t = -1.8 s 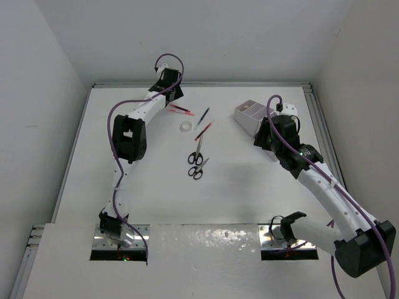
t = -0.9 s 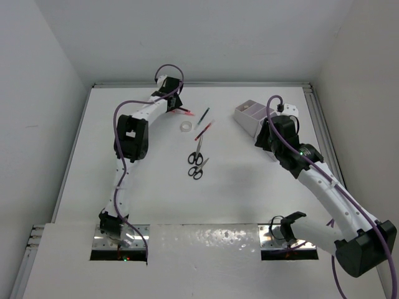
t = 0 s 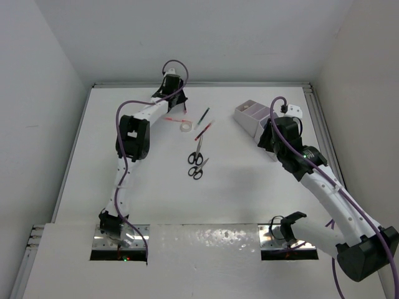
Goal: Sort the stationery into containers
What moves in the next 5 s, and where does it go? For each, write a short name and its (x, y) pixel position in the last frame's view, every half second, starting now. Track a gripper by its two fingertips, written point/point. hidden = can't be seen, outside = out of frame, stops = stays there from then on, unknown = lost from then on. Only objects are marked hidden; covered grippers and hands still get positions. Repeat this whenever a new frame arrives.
black and pink pen: (184, 103) (235, 90) (267, 95) hidden hidden hidden hidden hidden hidden hidden hidden
green pen: (202, 118) hidden hidden hidden (202, 118) (202, 118) (202, 117) (202, 117) (202, 116) (229, 84) (259, 92)
clear tape roll: (186, 126) hidden hidden hidden (186, 126) (186, 126) hidden hidden hidden hidden (170, 125)
robot's left gripper: (183, 98)/(185, 98) (246, 74)/(247, 76) (261, 94)/(262, 95) (257, 96)/(257, 97) (232, 80)/(234, 81) (209, 92)/(219, 98) (195, 107)/(207, 115) (197, 111)/(204, 115) (205, 112)/(206, 113) (231, 76)/(232, 77) (266, 89)/(267, 90)
robot's right gripper: (262, 137)/(273, 140) (267, 137)/(279, 140) (273, 141)/(286, 143) (274, 144)/(287, 146) (269, 141)/(282, 143) (266, 138)/(279, 140) (265, 138)/(278, 141) (266, 138)/(279, 141) (266, 138)/(279, 141) (268, 137)/(280, 140) (272, 141)/(285, 144)

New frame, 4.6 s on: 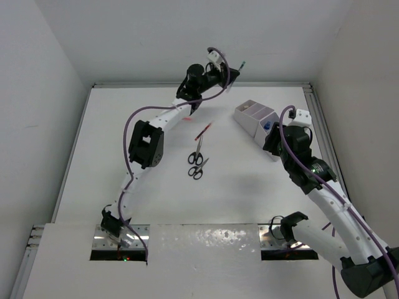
green pen: (236, 76) (265, 96) (259, 100) (255, 107) stops
robot's left gripper: (239, 73)/(241, 74) (266, 92)/(266, 94) (260, 97)/(261, 98) (255, 99)/(262, 105) (247, 80)/(257, 86) (158, 83)/(169, 80) (158, 122)/(170, 119) (185, 109)/(193, 116) (181, 111)/(184, 122) (183, 117)/(184, 121) (187, 112)/(188, 114)
robot's right gripper: (268, 137)/(280, 140) (273, 142)/(287, 145) (276, 146)/(290, 148) (275, 145)/(290, 147) (274, 140)/(288, 143) (264, 135)/(277, 137) (260, 137)/(273, 139) (262, 141)/(275, 144) (264, 143)/(276, 146) (266, 145)/(279, 148) (269, 145)/(282, 148)

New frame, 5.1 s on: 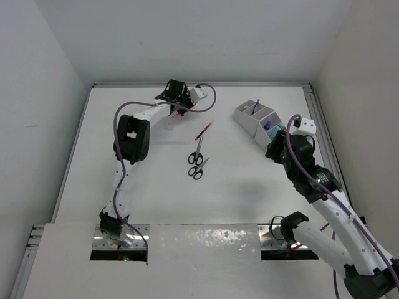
orange-pink pen: (184, 111) (235, 91) (257, 93) (257, 102) (256, 105) stops
red pen with clear cap: (204, 130) (204, 130) (204, 130) hidden hidden hidden (206, 131) (217, 138) (223, 142) stops
robot's left gripper: (188, 108)/(189, 109) (228, 66)/(229, 67) (261, 90)/(262, 91) (258, 96)/(259, 97) (256, 103)/(257, 104) (253, 100)/(260, 107) (221, 77)/(223, 78) (196, 120)/(207, 128) (203, 122)/(210, 130) (217, 131)/(213, 144) (227, 139)/(225, 149)
robot's right gripper: (270, 144)/(283, 148) (271, 144)/(284, 147) (277, 148)/(290, 152) (281, 151)/(295, 156) (281, 152)/(295, 156) (278, 151)/(292, 155) (270, 145)/(283, 148) (264, 144)/(278, 146) (266, 143)/(279, 146) (267, 144)/(280, 147) (269, 147)/(282, 150)

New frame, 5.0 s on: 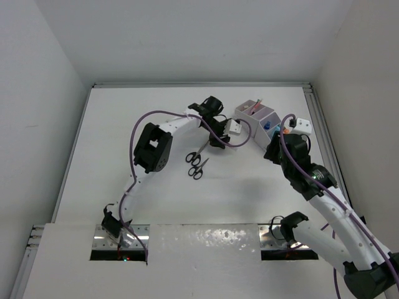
red pen with clear cap: (223, 142) (223, 140) (228, 116) (249, 86) (254, 101) (253, 106) (253, 106) (254, 107) (254, 107) (254, 107) hidden
clear tape roll: hidden (170, 125) hidden hidden (170, 125) (170, 125) (170, 125) (170, 125) (170, 125) (171, 124) (192, 118)
robot's left gripper: (227, 139)/(225, 149) (228, 140)/(228, 142) (227, 113)/(228, 115) (254, 79)/(255, 80) (255, 95)/(256, 95) (252, 105)/(253, 106) (250, 84)/(260, 92) (161, 50)/(173, 58) (161, 117)/(168, 121) (163, 120)/(168, 123) (176, 119)/(177, 120)
robot's right gripper: (269, 147)/(282, 150) (272, 147)/(285, 150) (272, 146)/(285, 150) (270, 145)/(284, 149) (278, 150)/(292, 154) (276, 150)/(290, 154) (275, 142)/(285, 144) (246, 139)/(259, 140) (229, 145)/(240, 144) (237, 150)/(248, 150) (235, 141)/(248, 143)

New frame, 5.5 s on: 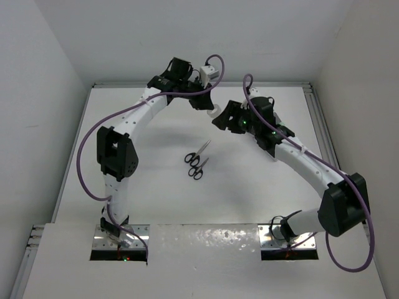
clear tape roll: (214, 111) (214, 113) (214, 115) hidden (282, 147) (282, 147) (281, 148) (281, 148) hidden hidden hidden
larger black-handled scissors: (196, 154) (196, 154) (196, 154) (196, 154) (196, 154) (196, 154) (196, 154) (196, 153) (196, 152) (195, 150) (198, 144)
robot's left gripper: (213, 107)/(213, 108) (214, 111)/(215, 112) (214, 110)/(215, 112) (195, 97)/(207, 107) (181, 102)/(194, 113) (179, 111)/(191, 122) (181, 119)/(192, 129) (181, 141)/(186, 147) (185, 153)/(189, 159) (184, 153)/(185, 154) (184, 142)/(185, 143)
robot's right gripper: (214, 121)/(226, 123) (216, 112)/(225, 115) (217, 112)/(219, 113) (256, 117)/(259, 118) (289, 140)/(292, 141) (286, 144)/(289, 146) (285, 146)/(287, 148) (278, 138)/(287, 143) (271, 138)/(280, 142) (276, 135)/(286, 139) (261, 140)/(270, 141)

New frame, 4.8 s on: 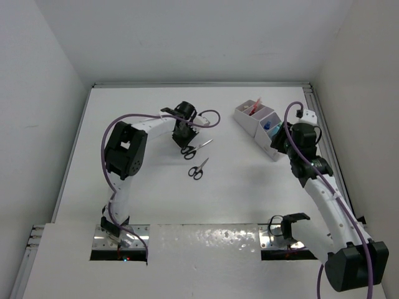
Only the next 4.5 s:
larger black-handled scissors: (195, 149) (203, 136) (210, 128) (211, 127) (213, 123) (218, 119) (224, 112) hidden hidden hidden
robot's left gripper: (184, 148)/(185, 149) (194, 135)/(195, 136) (199, 130)/(200, 131) (200, 130)/(201, 131) (202, 124)/(203, 125) (202, 123)/(204, 124) (186, 98)/(202, 108) (161, 98)/(178, 106) (154, 99)/(172, 105) (155, 99)/(173, 106)
robot's right gripper: (273, 137)/(283, 139) (236, 140)/(245, 140) (218, 126)/(226, 131) (214, 119)/(221, 124) (205, 123)/(212, 127) (206, 126)/(207, 126) (240, 104)/(242, 104) (268, 105)/(269, 106) (265, 112)/(267, 113) (257, 102)/(264, 105)

